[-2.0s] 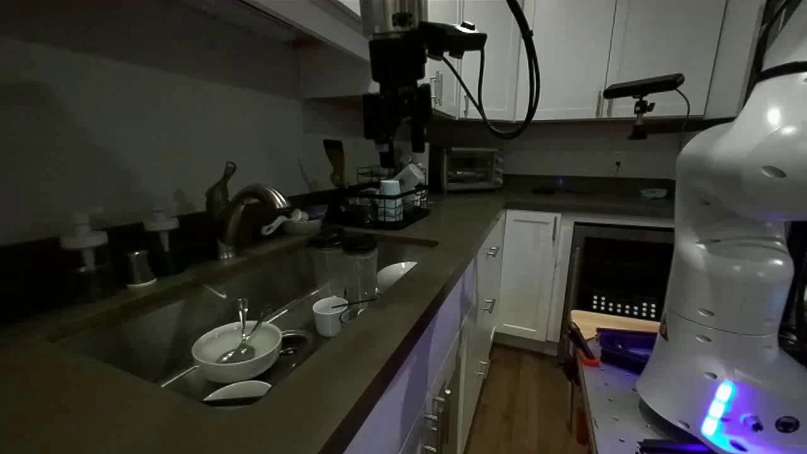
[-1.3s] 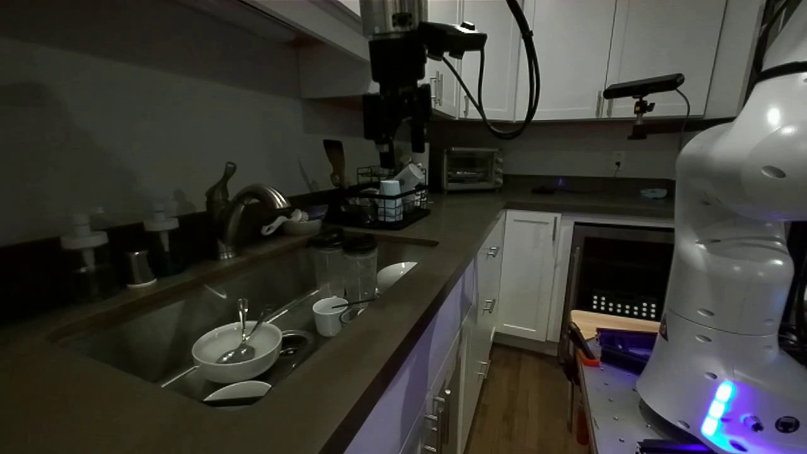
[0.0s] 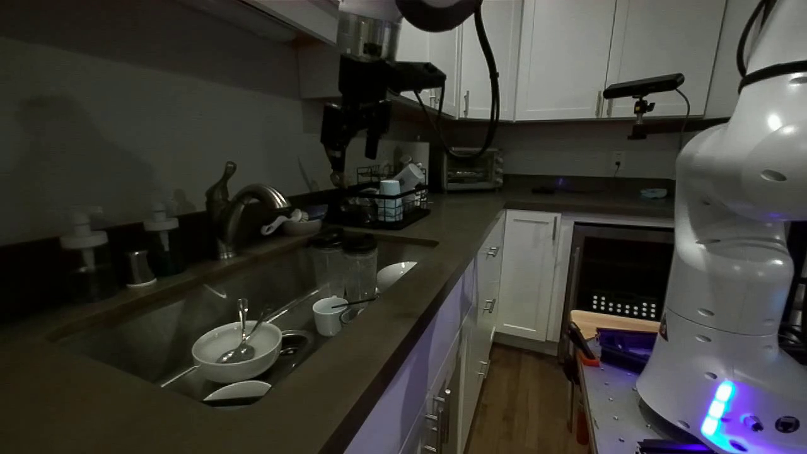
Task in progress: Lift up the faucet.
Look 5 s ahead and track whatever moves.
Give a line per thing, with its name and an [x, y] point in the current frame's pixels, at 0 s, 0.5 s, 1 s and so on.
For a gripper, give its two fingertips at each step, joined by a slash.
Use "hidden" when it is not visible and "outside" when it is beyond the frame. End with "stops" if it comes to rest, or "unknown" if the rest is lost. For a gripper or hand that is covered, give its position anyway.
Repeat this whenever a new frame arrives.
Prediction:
gripper: [370, 158]/[339, 170] [329, 149]/[297, 153] [290, 144]/[264, 146] [263, 148]/[252, 149] [249, 155]/[249, 155] [238, 168]/[238, 168] [232, 187]/[232, 187] [239, 179]/[238, 179] [235, 178]/[234, 178] [230, 183]/[230, 183] [242, 174]/[241, 174]

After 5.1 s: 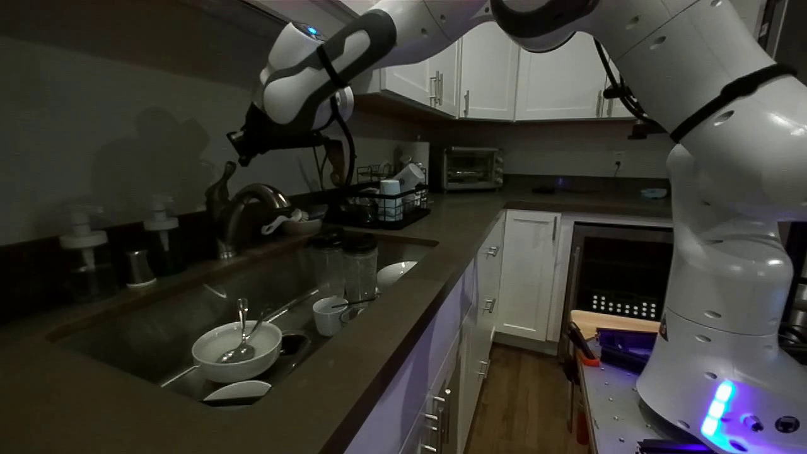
gripper: [243, 165]/[242, 165] [244, 161]/[244, 161] [243, 166]/[243, 166] [240, 168]/[240, 168] [241, 173]/[241, 174] [242, 178]/[242, 178] [240, 175]/[240, 175] [241, 174]/[240, 175] [242, 177]/[242, 177] [243, 180]/[243, 180] [239, 184]/[239, 184]

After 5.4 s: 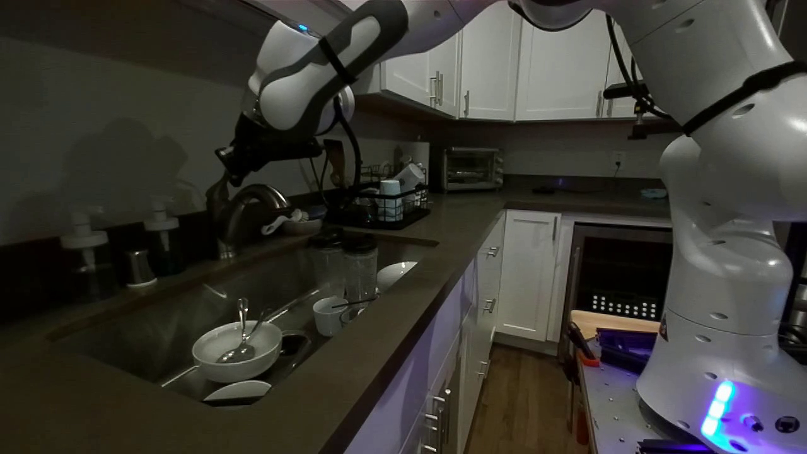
gripper: [234, 184]/[234, 184] [239, 172]/[239, 172] [237, 172]/[237, 172] [231, 173]/[231, 173] [234, 174]/[234, 174] [237, 173]/[237, 173] [235, 175]/[235, 175] [230, 175]/[230, 175] [235, 172]/[235, 172] [239, 152]/[238, 152] [238, 151]/[237, 151]

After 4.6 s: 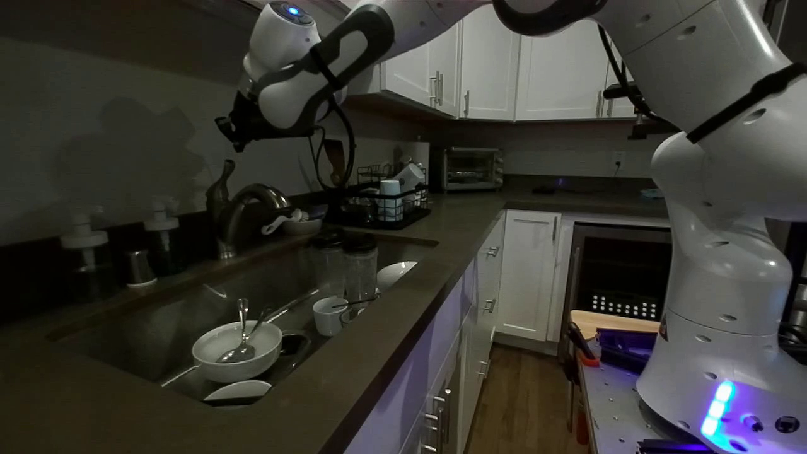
gripper: [238, 150]/[238, 150] [237, 153]/[237, 153] [239, 162]/[239, 162] [241, 165]/[241, 165] [245, 164]/[244, 164] [249, 166]/[249, 166] [242, 169]/[242, 169] [238, 171]/[238, 171] stops

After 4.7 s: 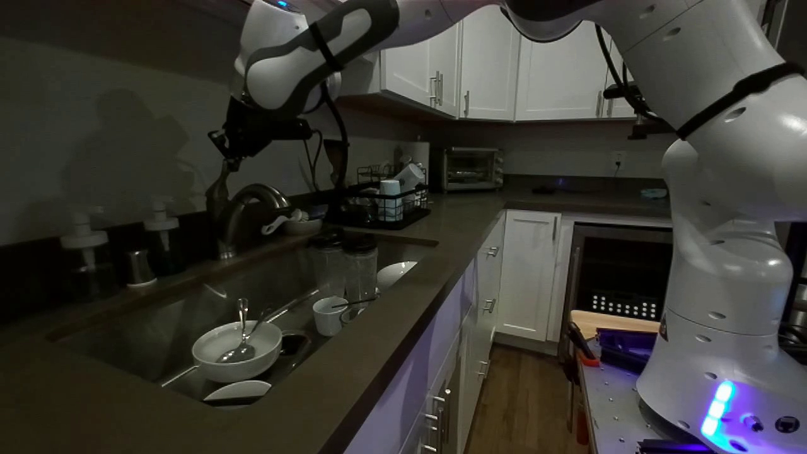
gripper: [233, 169]/[232, 169] [232, 170]/[232, 170] [232, 169]/[232, 169] [228, 158]/[227, 158] [215, 135]/[215, 135] [214, 141]/[214, 141] [205, 144]/[205, 144] [209, 154]/[209, 154] [215, 159]/[214, 159] [221, 165]/[221, 165] [227, 166]/[226, 166]

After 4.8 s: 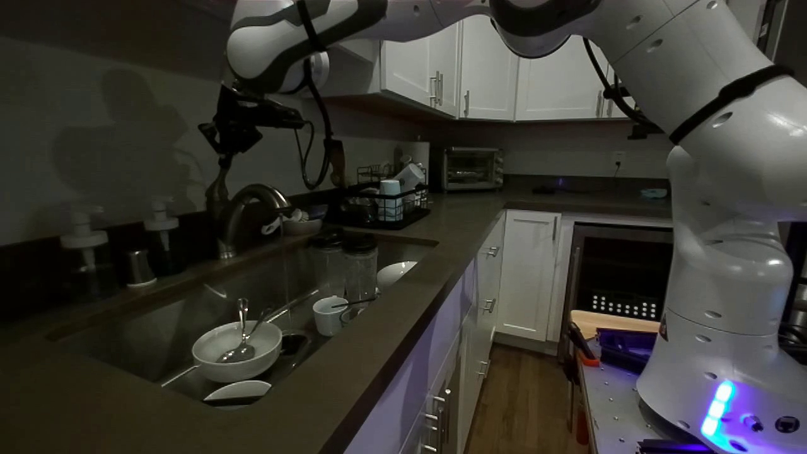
gripper: [224, 167]/[224, 167] [229, 166]/[228, 166] [230, 168]/[229, 168] [229, 172]/[229, 172] [229, 171]/[228, 171] [224, 164]/[223, 164] [220, 159]/[220, 159] [223, 160]/[222, 160] [243, 151]/[242, 151] [272, 134]/[272, 134] [287, 125]/[287, 125]

